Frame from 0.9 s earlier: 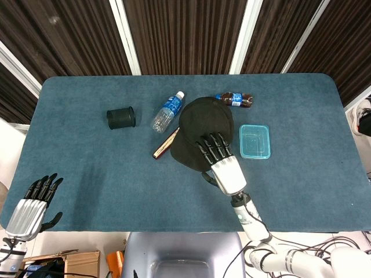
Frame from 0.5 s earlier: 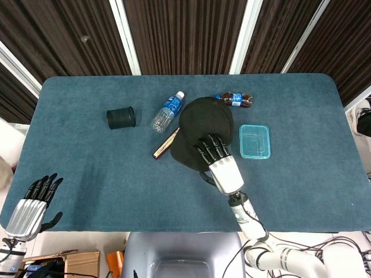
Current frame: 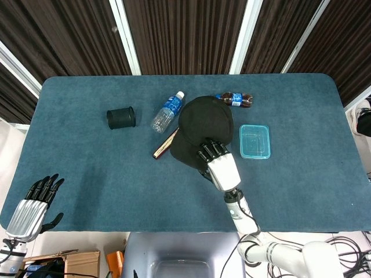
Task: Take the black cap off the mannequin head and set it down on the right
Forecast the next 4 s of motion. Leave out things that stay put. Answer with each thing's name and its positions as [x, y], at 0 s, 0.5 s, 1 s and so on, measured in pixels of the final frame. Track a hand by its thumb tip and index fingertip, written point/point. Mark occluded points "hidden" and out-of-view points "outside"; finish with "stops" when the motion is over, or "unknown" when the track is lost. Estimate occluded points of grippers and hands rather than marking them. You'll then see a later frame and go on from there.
black cap: [203, 131] [204, 130] [204, 127] [207, 112] [232, 97] [276, 120] [300, 153] [294, 165] [292, 171]
clear teal plastic container: [254, 142] [254, 142] [254, 142] [254, 142] [254, 142] [254, 142] [254, 142] [262, 149] [248, 160]
right robot hand: [199, 169]/[198, 152] [202, 164]/[202, 153] [203, 158]/[204, 153] [203, 147]/[202, 144] [224, 137]/[222, 134] [265, 153]/[264, 150] [287, 175]/[287, 171] [277, 185]/[277, 177] [275, 207]/[267, 185]

